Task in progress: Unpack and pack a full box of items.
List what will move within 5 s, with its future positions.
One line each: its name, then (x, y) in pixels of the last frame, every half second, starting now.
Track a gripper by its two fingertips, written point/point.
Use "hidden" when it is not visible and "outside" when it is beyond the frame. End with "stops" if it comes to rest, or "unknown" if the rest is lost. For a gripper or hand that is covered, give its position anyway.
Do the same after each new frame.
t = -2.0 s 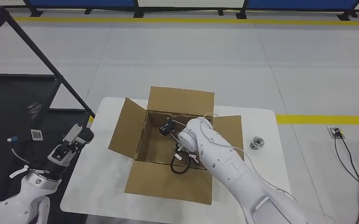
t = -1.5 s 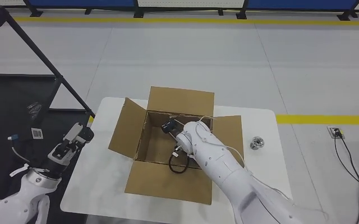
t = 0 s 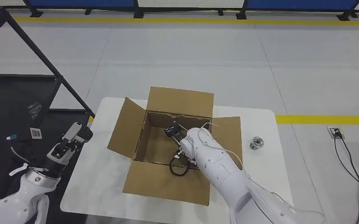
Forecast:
shiny metal rod: (183, 149) (175, 143) (169, 138) (178, 133) (195, 127) (213, 122) (230, 131) (248, 143) (265, 155) (266, 159) (264, 159)
robot's left gripper: (87, 128)/(77, 124) (88, 129)/(78, 125) (91, 129)/(83, 125) (93, 128)/(85, 126) (93, 128)/(84, 125) (94, 127)/(85, 124) (98, 125)/(90, 122) (102, 120)/(95, 117) (105, 119)/(99, 117) stops
robot's right gripper: (181, 150)/(183, 149) (175, 144)/(176, 144) (169, 142)/(169, 141) (168, 134)/(169, 133) (170, 133)/(171, 133) (206, 122)/(207, 122) (251, 129)/(252, 129) (269, 154)/(270, 154) (268, 159)/(269, 160) (264, 158)/(268, 159) (262, 157)/(271, 160)

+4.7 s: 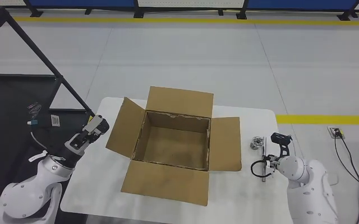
cardboard box: (173, 144) (173, 144) (173, 144) (171, 144) (167, 144) stops
robot's left gripper: (104, 120)/(99, 117) (104, 121)/(99, 118) (102, 122)/(96, 119) (102, 123)/(96, 121) (99, 124)/(92, 121) (97, 125)/(89, 123) stops
robot's right gripper: (261, 158)/(270, 160) (263, 149)/(275, 153) (236, 131)/(260, 133) (216, 133)/(239, 131) (209, 133)/(233, 129) (211, 132)/(236, 128) (211, 132)/(236, 128) (229, 132)/(257, 132) (252, 145)/(286, 147) (257, 150)/(290, 152) (253, 158)/(281, 159)

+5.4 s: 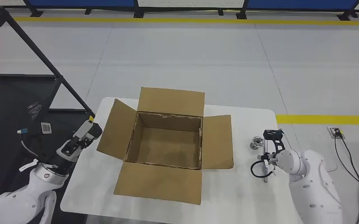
shiny metal rod: (266, 160) (266, 160) (268, 157) (270, 155) (268, 138) (239, 118) (205, 114) (197, 115) (175, 122) (163, 135) (167, 143)
robot's left gripper: (96, 125)/(89, 123) (96, 125)/(89, 123) (96, 125)/(89, 123) (96, 125)/(89, 123) (96, 125)/(89, 123) (89, 125)/(80, 121) (81, 127)/(70, 122) (81, 127)/(70, 122) (77, 129)/(68, 119) (74, 130)/(65, 120) (74, 130)/(65, 120)
robot's right gripper: (256, 157)/(275, 158) (260, 157)/(273, 158) (260, 157)/(271, 158) (265, 157)/(267, 157) (274, 136)/(276, 136) (236, 115)/(238, 115) (194, 114)/(195, 113) (194, 114)/(195, 113) (170, 122)/(171, 121) (163, 137)/(164, 136) (169, 145)/(170, 144)

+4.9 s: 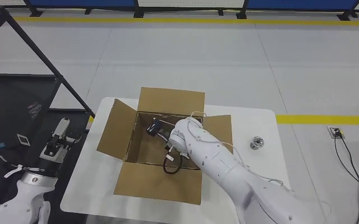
shiny metal rod: (167, 142) (168, 148) (167, 150) (166, 153) stops
robot's right gripper: (169, 144)/(170, 143) (170, 149)/(171, 148) (169, 154)/(173, 148) (164, 149)/(170, 142) (153, 144)/(159, 135) (146, 136)/(153, 127) (146, 139)/(161, 119) (178, 138)/(207, 116) (190, 140)/(222, 119) (215, 127)/(250, 118) (246, 136)/(278, 137)

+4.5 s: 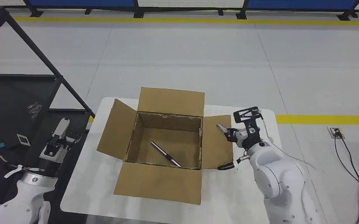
round metal coupling: hidden hidden (257, 143) (257, 137) (256, 126) (247, 114) (204, 122) (178, 130) (174, 138) (171, 144) (172, 144)
robot's right gripper: (215, 127)/(250, 118) (246, 136)/(278, 137) (244, 141)/(273, 142) (245, 141)/(268, 143) (255, 129)/(266, 130) (241, 112)/(253, 111) (198, 115)/(209, 110) (166, 138)/(175, 131) (167, 144)/(176, 138) (164, 148)/(176, 139) (150, 144)/(172, 129)

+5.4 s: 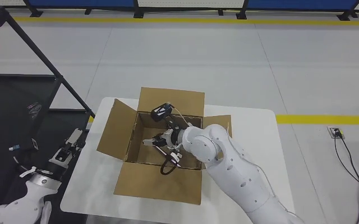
robot's left gripper: (78, 138)/(79, 130) (80, 141)/(84, 133) (99, 143)/(107, 141) (115, 144)/(123, 147) (134, 144)/(148, 148) (137, 142)/(152, 144) (137, 142)/(153, 143) (137, 142)/(153, 141) (136, 141)/(152, 140) (135, 139)/(151, 138) (116, 136)/(124, 135)
robot's right gripper: (143, 144)/(168, 126) (143, 143)/(169, 127) (156, 135)/(177, 123) (205, 131)/(217, 125) (225, 128)/(236, 131) (213, 132)/(222, 129) (195, 123)/(204, 120) (177, 125)/(189, 123) (170, 132)/(185, 128) (167, 135)/(184, 129) (170, 124)/(185, 116)

